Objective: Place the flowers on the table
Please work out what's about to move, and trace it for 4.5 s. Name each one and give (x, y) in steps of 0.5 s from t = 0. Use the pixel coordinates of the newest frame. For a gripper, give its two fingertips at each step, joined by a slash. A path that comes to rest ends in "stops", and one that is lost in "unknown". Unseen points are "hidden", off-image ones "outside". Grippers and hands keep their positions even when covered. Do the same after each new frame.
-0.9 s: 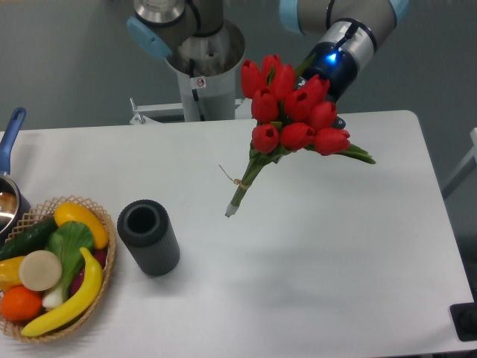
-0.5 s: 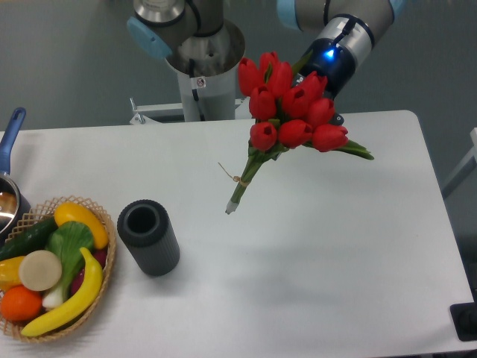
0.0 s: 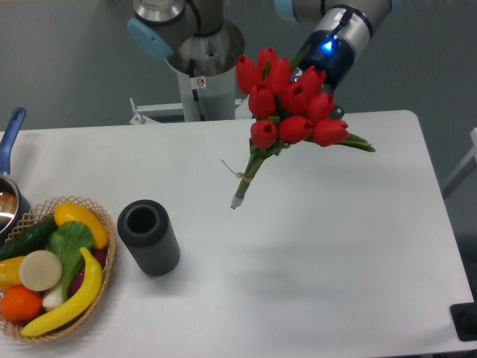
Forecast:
red tulip bouquet: (287, 116) (283, 128) (293, 135) (308, 146) (310, 161) (301, 184) (288, 209) (281, 222) stops
gripper: (276, 151)/(253, 136) (284, 154)/(260, 144) (299, 148)/(275, 144) (324, 145)/(302, 144) (319, 153)/(299, 151) (308, 167)/(290, 164) (304, 184)/(287, 182) (312, 191)/(278, 184) (339, 191)/(299, 179) (377, 164)/(342, 144)

